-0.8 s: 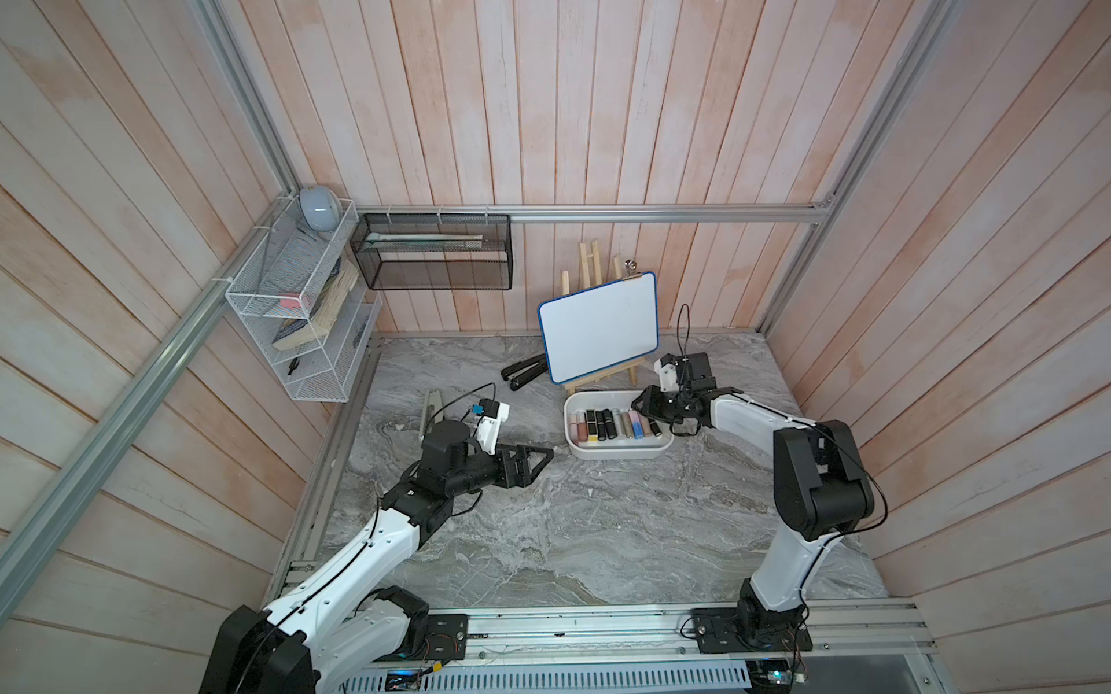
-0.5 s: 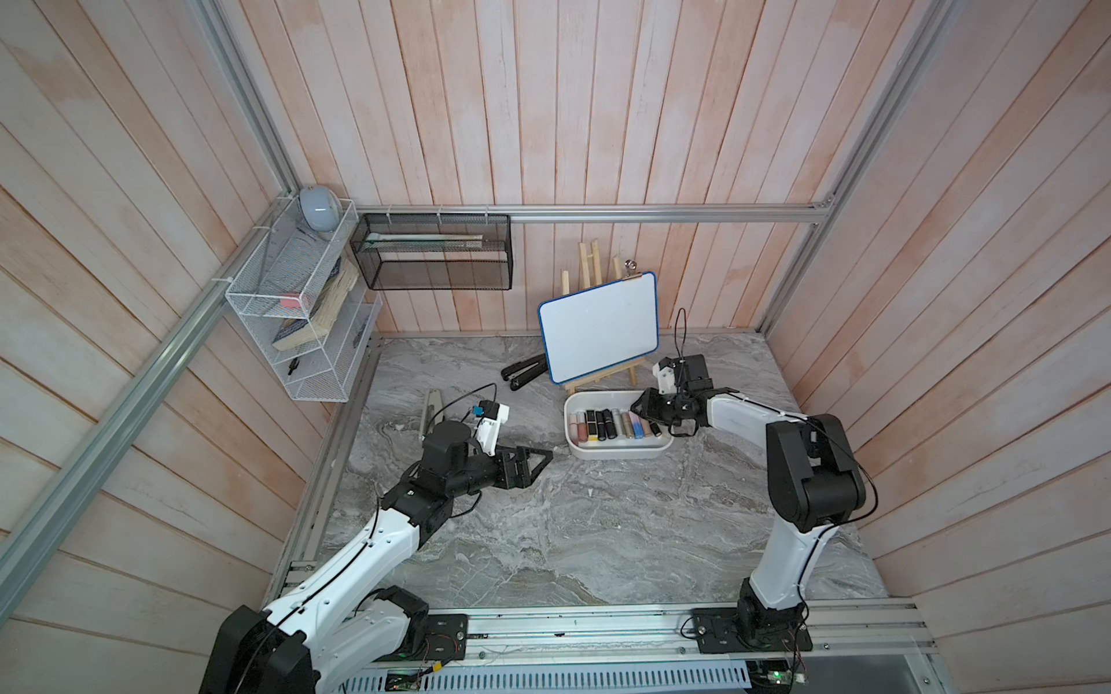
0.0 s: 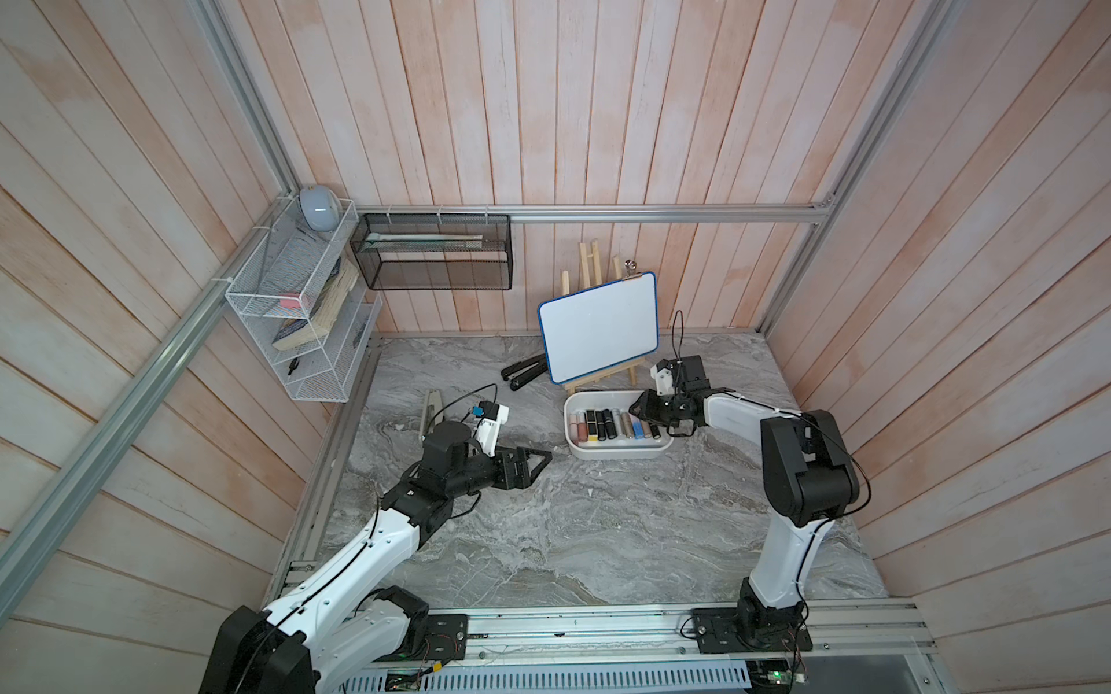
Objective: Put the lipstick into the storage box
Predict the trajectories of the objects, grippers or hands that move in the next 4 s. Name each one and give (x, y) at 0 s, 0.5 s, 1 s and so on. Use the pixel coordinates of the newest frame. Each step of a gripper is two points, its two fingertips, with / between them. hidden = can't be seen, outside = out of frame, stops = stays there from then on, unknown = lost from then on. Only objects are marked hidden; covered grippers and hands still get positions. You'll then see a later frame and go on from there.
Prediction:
robot's left gripper: (521, 453)/(551, 457) (519, 452)/(549, 456) (501, 429)/(537, 434) (443, 424)/(488, 425) (415, 422)/(460, 414) (396, 417)/(439, 407) (400, 418)/(443, 412) stops
robot's right gripper: (630, 410)/(640, 413) (627, 396)/(637, 399) (643, 390)/(657, 388) (680, 403)/(701, 400) (716, 425)/(739, 428) (723, 420)/(745, 424) (721, 422)/(744, 425) (716, 419)/(745, 422) (712, 418)/(752, 422)

